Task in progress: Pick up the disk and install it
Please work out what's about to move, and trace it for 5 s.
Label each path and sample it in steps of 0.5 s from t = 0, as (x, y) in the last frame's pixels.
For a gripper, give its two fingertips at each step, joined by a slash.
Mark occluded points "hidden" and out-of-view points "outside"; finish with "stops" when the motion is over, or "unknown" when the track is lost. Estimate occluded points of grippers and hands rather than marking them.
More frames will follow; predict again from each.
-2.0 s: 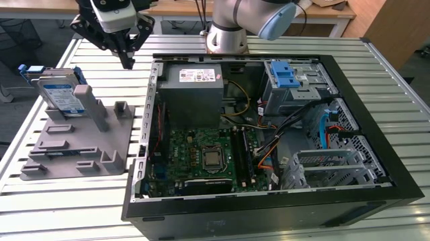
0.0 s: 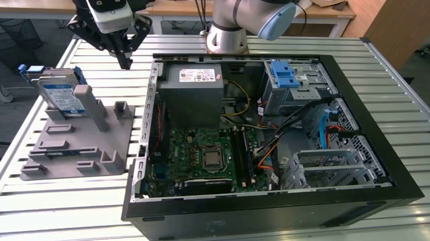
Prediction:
black robot gripper: (124, 68)/(128, 68) (123, 68)/(127, 68) (122, 68)/(126, 68) (119, 67)/(123, 67) (116, 67)/(120, 67) (115, 66)/(119, 66) (113, 66)/(117, 66) (111, 66)/(115, 66) (108, 65)/(112, 65) (105, 65)/(109, 65) (101, 64)/(105, 64)

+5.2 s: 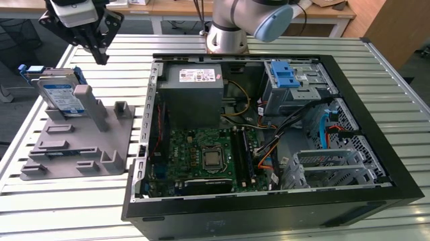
black robot gripper: (99, 64)/(103, 64) (97, 63)/(101, 63) (94, 62)/(98, 62) (91, 62)/(95, 62) (86, 61)/(90, 61) (82, 60)/(86, 60) (79, 58)/(83, 58) (77, 58)/(81, 58) (76, 58)/(80, 58) (74, 58)/(78, 58) (72, 58)/(76, 58)

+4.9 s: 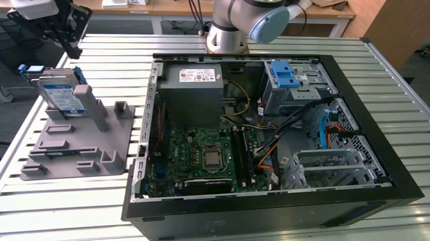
black robot gripper: (73, 58)/(77, 58) (70, 58)/(74, 58) (66, 57)/(70, 57) (63, 57)/(67, 57) (57, 57)/(61, 57) (51, 56)/(55, 56) (48, 56)/(52, 56) (47, 56)/(51, 56) (44, 56)/(48, 56) (39, 56)/(43, 56) (38, 56)/(42, 56)

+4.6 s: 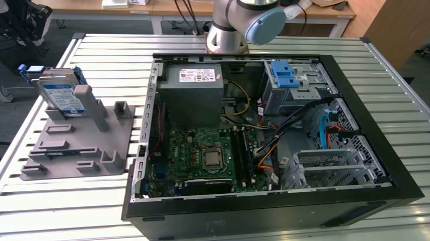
black robot gripper: (38, 56)/(42, 56) (37, 56)/(41, 56) (36, 56)/(40, 56) (36, 57)/(40, 57) (34, 57)/(38, 57) (33, 57)/(37, 57) (32, 57)/(36, 57) (30, 58)/(34, 58) (28, 58)/(32, 58) (26, 59)/(30, 59) (24, 60)/(28, 60)

